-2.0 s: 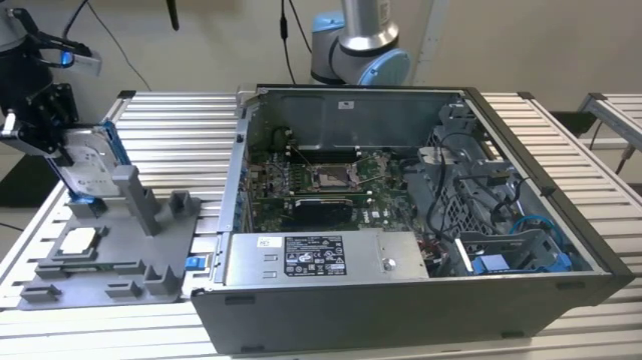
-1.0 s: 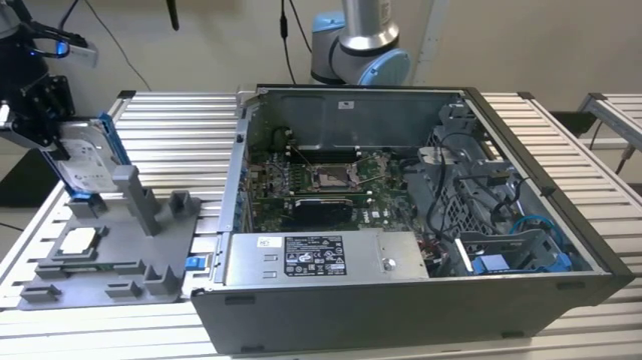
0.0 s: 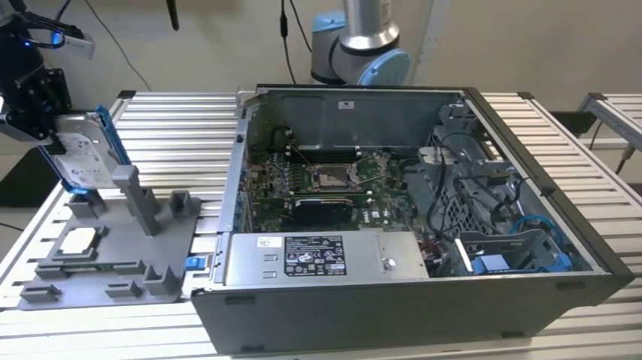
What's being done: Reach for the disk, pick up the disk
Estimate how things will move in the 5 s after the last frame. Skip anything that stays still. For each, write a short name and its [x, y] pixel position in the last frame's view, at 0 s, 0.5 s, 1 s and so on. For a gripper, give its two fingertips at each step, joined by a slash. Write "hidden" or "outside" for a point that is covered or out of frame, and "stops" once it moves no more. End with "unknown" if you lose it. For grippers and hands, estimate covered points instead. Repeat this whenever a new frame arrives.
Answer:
hard disk in blue caddy: [85, 150] [83, 146] [81, 142] [79, 139] [77, 134] [74, 129] [71, 124] [69, 119] [65, 113] [62, 107] [58, 100]
black robot gripper: [58, 153]/[61, 146] [55, 148]/[58, 141] [53, 144]/[56, 137] [49, 140]/[52, 133] [46, 135]/[49, 128] [43, 130]/[47, 123] [40, 126]/[44, 119] [37, 121]/[41, 114] [33, 115]/[37, 108] [28, 108]/[32, 101] [23, 100]/[27, 94]

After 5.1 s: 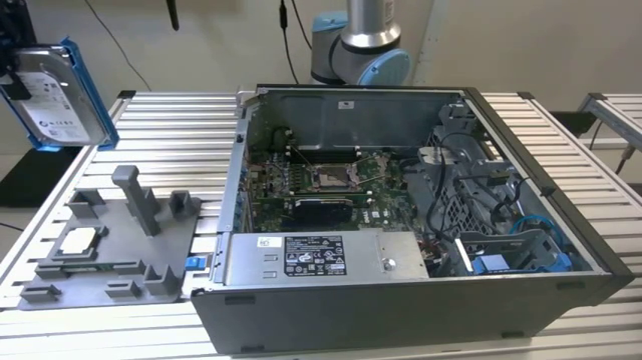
hard disk in blue caddy: [57, 99] [54, 94] [49, 86] [44, 77] [40, 69] [36, 61] [32, 53] [28, 45] [24, 38] [21, 31] [20, 30]
black robot gripper: [22, 99]/[26, 92] [19, 94]/[22, 87] [14, 86]/[18, 79] [8, 77]/[12, 70] outside outside outside outside outside outside outside

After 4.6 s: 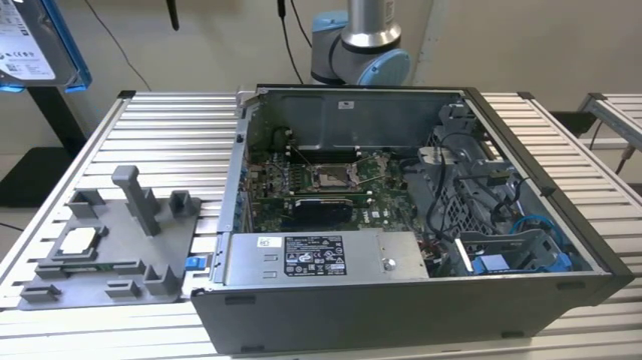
hard disk in blue caddy: [20, 30] [20, 30] [21, 30] [24, 30] [31, 30] [38, 30] [47, 30] [58, 30] [69, 30] [79, 30] [90, 30]
black robot gripper: outside outside outside outside outside outside [4, 20]/[10, 15] [16, 20]/[22, 15] [27, 20]/[33, 15] [39, 21]/[45, 15] [51, 21]/[57, 15]

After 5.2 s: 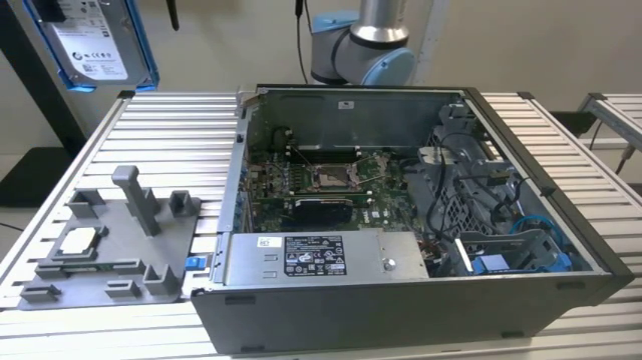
hard disk in blue caddy: [94, 30] [106, 30] [117, 30] [128, 30] [138, 30] [148, 30] [158, 30] [168, 30] [180, 30] [191, 30] [202, 30]
black robot gripper: [55, 21]/[61, 15] [67, 21]/[73, 15] [80, 21]/[85, 15] [93, 22]/[98, 16] [104, 22]/[109, 16] [115, 22]/[119, 16] [125, 23]/[130, 17] [136, 23]/[140, 17] [148, 23]/[152, 17] [160, 23]/[164, 17] [172, 23]/[175, 17]

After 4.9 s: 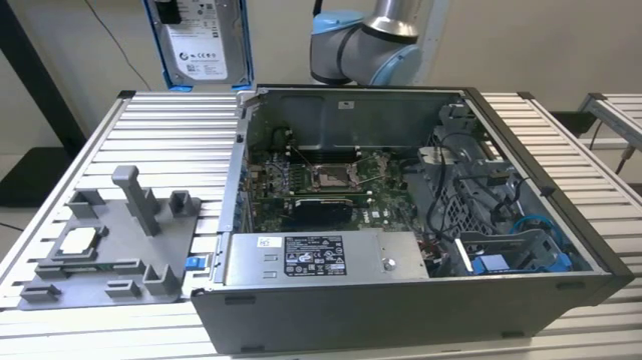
hard disk in blue caddy: [201, 30] [209, 30] [220, 30] [232, 30] [243, 30] [252, 30] [262, 30] [272, 30] [283, 30] [293, 30] [303, 30]
black robot gripper: [171, 23]/[174, 17] [180, 23]/[183, 17] [193, 23]/[196, 17] [205, 23]/[207, 17] [216, 23]/[218, 17] [226, 23]/[228, 17] [237, 24]/[238, 18] [247, 24]/[249, 18] [258, 24]/[259, 18] [269, 24]/[270, 18] [279, 24]/[280, 18]

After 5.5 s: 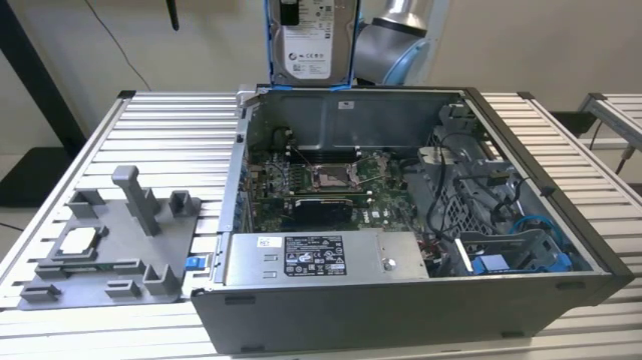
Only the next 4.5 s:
hard disk in blue caddy: [313, 30] [322, 30] [332, 30] [342, 30] [352, 30] [362, 30] [373, 30] [384, 30] [394, 30] [406, 30]
black robot gripper: [290, 24]/[291, 18] [300, 25]/[300, 19] [310, 25]/[310, 19] [320, 25]/[320, 19] [331, 25]/[331, 19] [342, 25]/[342, 19] [353, 25]/[352, 20] [364, 26]/[363, 20] [376, 26]/[375, 20] [388, 26]/[387, 20]

